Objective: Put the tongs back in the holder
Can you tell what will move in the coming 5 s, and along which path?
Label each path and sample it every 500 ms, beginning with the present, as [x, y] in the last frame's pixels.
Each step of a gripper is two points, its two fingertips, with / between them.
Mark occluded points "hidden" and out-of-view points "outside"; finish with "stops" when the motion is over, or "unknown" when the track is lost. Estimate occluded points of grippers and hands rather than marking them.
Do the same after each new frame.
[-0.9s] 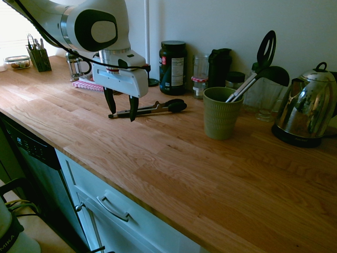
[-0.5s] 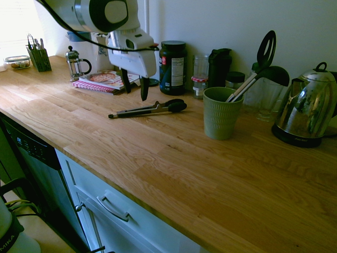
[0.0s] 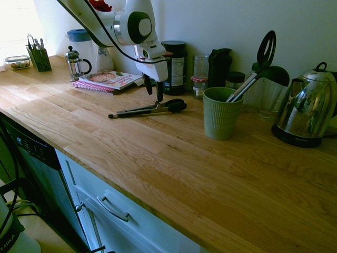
black and steel tongs: [150, 109] [150, 109] [149, 108] [148, 108] [150, 104] [158, 64] [163, 36] [201, 24] [224, 46] [222, 71] [227, 82]
robot gripper: [151, 95]/[160, 102] [151, 100]/[161, 107] [154, 102]/[161, 107] [155, 104]/[159, 106] [156, 99]/[160, 102] [154, 58]/[158, 60] [155, 29]/[159, 29] [195, 2]/[200, 2] [217, 35]/[222, 35] [216, 61]/[221, 62] [213, 72]/[223, 75]

